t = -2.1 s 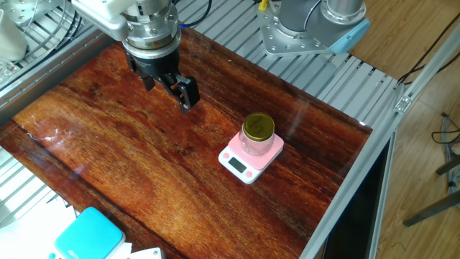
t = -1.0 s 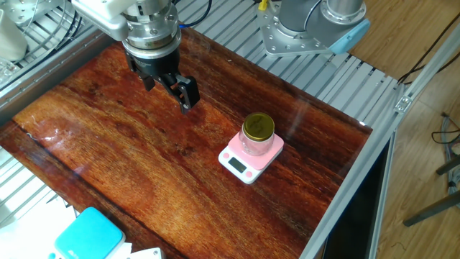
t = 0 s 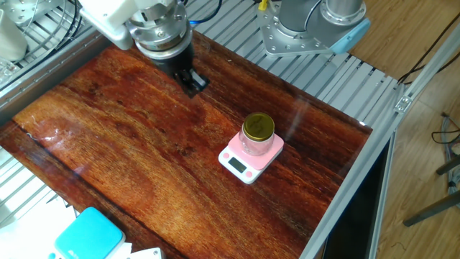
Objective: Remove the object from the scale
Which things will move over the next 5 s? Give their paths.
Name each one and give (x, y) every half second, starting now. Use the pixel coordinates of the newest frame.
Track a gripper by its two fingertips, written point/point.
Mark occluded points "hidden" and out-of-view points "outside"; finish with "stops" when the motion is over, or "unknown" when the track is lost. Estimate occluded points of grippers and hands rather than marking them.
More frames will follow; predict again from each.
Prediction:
gripper: (192, 91)/(191, 91) (202, 92)/(202, 92) (211, 97)/(211, 97) (214, 99)/(214, 98) (216, 102)/(216, 102) (239, 100)/(233, 96) (266, 104)/(242, 92) (276, 111)/(242, 98) (277, 122)/(244, 109) (276, 129)/(244, 115) (275, 133)/(242, 120)

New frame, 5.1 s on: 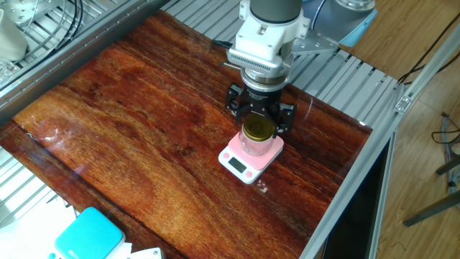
glass jar with gold lid: (257, 134) (257, 134) (256, 134) (255, 132) (241, 126) (217, 110) (189, 91) (179, 88) (179, 91) (182, 84) (177, 92)
gripper: (275, 135)/(241, 122) (273, 138)/(241, 125) (270, 137)/(240, 125) (258, 133)/(252, 129) (244, 128)/(244, 128) (214, 109)/(213, 108) (184, 85)/(183, 85) (177, 89)/(176, 89) (177, 91)/(176, 91) (179, 83)/(179, 83) (174, 92)/(174, 92)

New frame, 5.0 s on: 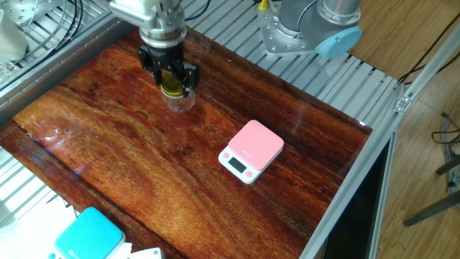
glass jar with gold lid: (177, 92) (175, 100) (176, 104) (177, 106) stops
gripper: (174, 91)/(174, 91) (173, 100)/(172, 100) (179, 106)/(168, 102) (183, 109)/(167, 104) (186, 107)/(165, 102) (186, 107)/(163, 102) (186, 108)/(161, 102) (187, 108)/(160, 102) (188, 107)/(159, 102) (187, 103)/(159, 98) (190, 96)/(168, 91)

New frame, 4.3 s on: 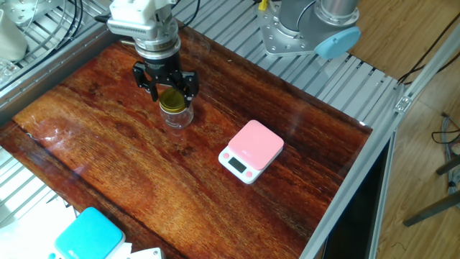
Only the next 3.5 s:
gripper: (187, 105)/(159, 100) (188, 100)/(162, 95) (198, 94)/(182, 90) (202, 107)/(202, 107) (200, 119)/(199, 119) (200, 126)/(199, 126) (204, 114)/(204, 113) (202, 101)/(202, 101)

